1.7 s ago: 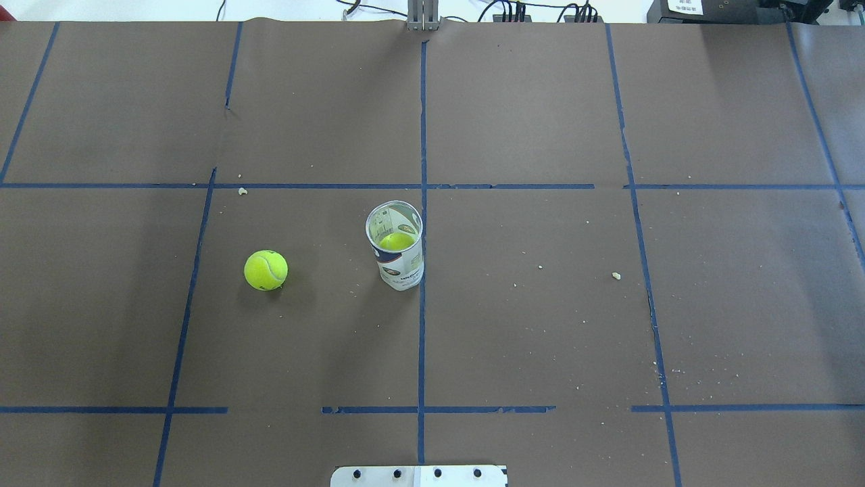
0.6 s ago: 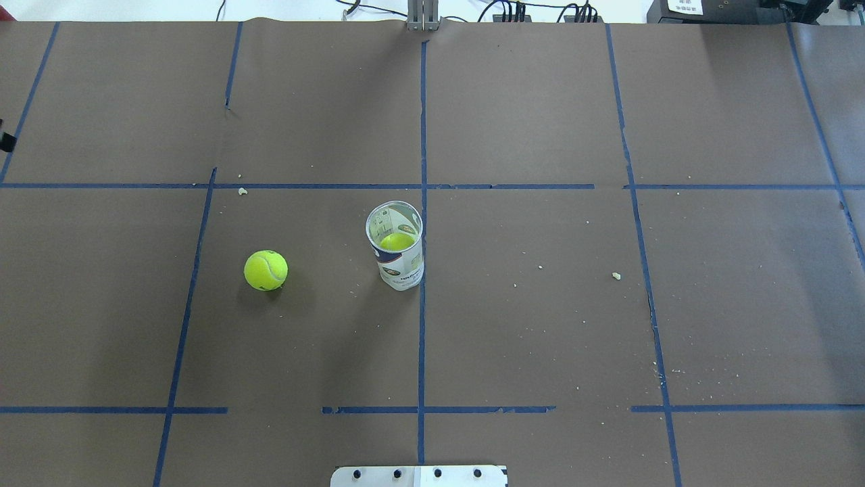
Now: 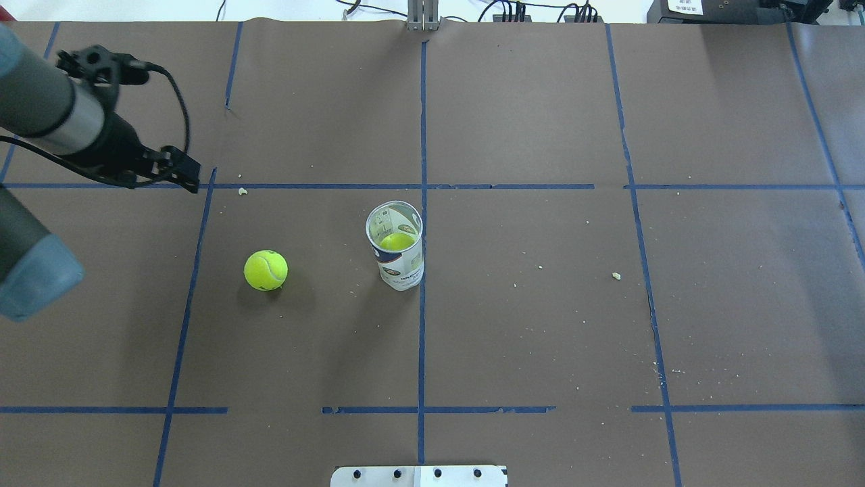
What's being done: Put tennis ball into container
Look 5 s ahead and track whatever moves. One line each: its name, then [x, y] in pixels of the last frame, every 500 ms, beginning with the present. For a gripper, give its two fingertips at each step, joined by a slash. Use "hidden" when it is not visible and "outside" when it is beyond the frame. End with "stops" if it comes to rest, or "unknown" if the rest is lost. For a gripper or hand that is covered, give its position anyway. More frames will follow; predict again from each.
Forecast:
yellow tennis ball: [266, 271] [266, 271] [266, 271] [266, 271] [266, 271] [266, 271] [266, 271] [256, 259] [233, 225] [263, 200] [334, 203]
robot's left gripper: [137, 184]/[194, 189] [218, 238]/[272, 239] [230, 248]/[282, 249] [232, 256]/[283, 257] [239, 263]/[288, 265] [240, 266]/[290, 268] [242, 267]/[290, 269] [250, 263]/[283, 265] [210, 216]/[252, 217] [229, 190]/[279, 187] [325, 209]/[374, 203]

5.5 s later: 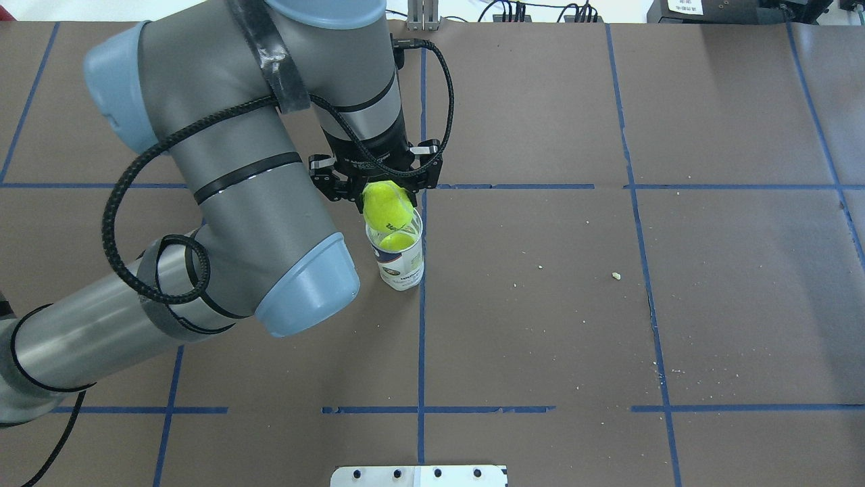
yellow tennis ball: [388, 206] [392, 210] [393, 226] [395, 233] stops
robot's left gripper: [365, 209]/[410, 204] [371, 209]/[414, 204] [355, 210]/[419, 204] [339, 211]/[407, 206] [242, 154]/[307, 163] [30, 86]/[96, 103] outside outside outside stops

